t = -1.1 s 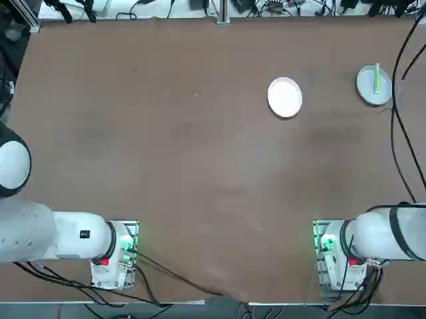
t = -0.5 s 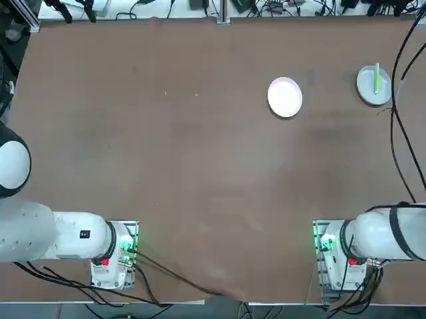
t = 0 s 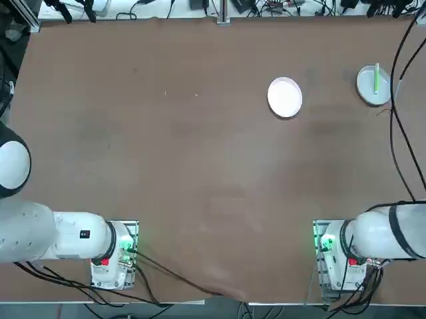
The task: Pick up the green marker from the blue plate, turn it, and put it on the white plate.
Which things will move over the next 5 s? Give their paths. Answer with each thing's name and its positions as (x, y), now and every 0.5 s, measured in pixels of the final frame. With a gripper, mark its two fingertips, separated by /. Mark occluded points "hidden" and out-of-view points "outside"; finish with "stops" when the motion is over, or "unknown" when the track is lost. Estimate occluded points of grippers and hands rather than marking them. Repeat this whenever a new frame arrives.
green marker: (377, 78) (377, 78) (377, 78) (377, 78) (377, 78) (377, 78) (377, 78) (377, 77) (377, 64) (369, 43) (348, 39)
right gripper: (369, 17)/(395, 17) (380, 22)/(405, 23) (387, 39)/(409, 40) (385, 59)/(405, 59) (380, 75)/(397, 76) (374, 79)/(389, 80) (374, 79)/(385, 79) (374, 78)/(382, 78) (372, 64)/(379, 64) (364, 42)/(371, 43) (343, 38)/(350, 40)

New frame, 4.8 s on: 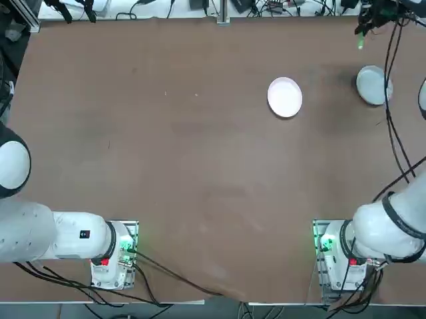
green marker: (361, 35) (335, 43) (309, 62) (293, 79) (289, 88) (288, 94) stops
right gripper: (356, 34)/(364, 35) (330, 41)/(336, 45) (305, 61)/(310, 66) (289, 77)/(293, 84) (285, 87)/(288, 94) (285, 92)/(288, 99) (284, 89)/(289, 100) (285, 73)/(294, 88) (307, 39)/(322, 52) (335, 24)/(356, 29) (362, 12)/(386, 16)

